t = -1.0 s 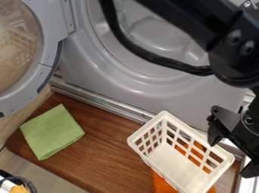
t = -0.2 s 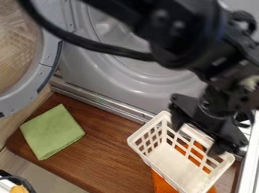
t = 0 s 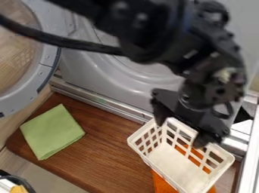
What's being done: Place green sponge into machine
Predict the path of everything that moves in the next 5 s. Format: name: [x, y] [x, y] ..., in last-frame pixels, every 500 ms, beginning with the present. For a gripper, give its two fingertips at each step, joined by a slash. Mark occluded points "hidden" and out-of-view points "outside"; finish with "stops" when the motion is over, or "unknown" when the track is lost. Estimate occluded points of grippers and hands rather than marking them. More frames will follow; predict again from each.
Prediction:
green folded cloth: [52, 131] [52, 131] [52, 131] [52, 131] [52, 131] [52, 131] [53, 130] [58, 131] [77, 130] [99, 115] [123, 85]
black robot gripper: [159, 126]/[195, 148] [107, 121]/[143, 135] [74, 125]/[108, 131] [70, 130]/[102, 134] [67, 135]/[96, 137] [63, 140]/[90, 140] [67, 138]/[86, 138] [76, 136]/[84, 136] [92, 129]/[98, 130] [108, 107]/[115, 108] [131, 77]/[137, 79]

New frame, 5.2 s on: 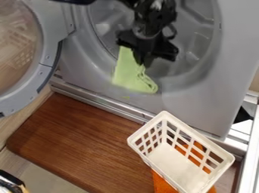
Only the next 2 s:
green folded cloth: [132, 73] [133, 66] [133, 67] [136, 65] [139, 63]
black robot gripper: [140, 66]/[146, 68] [139, 63]/[146, 64] [135, 66]/[156, 69] [135, 60]/[160, 65] [135, 55]/[164, 61]

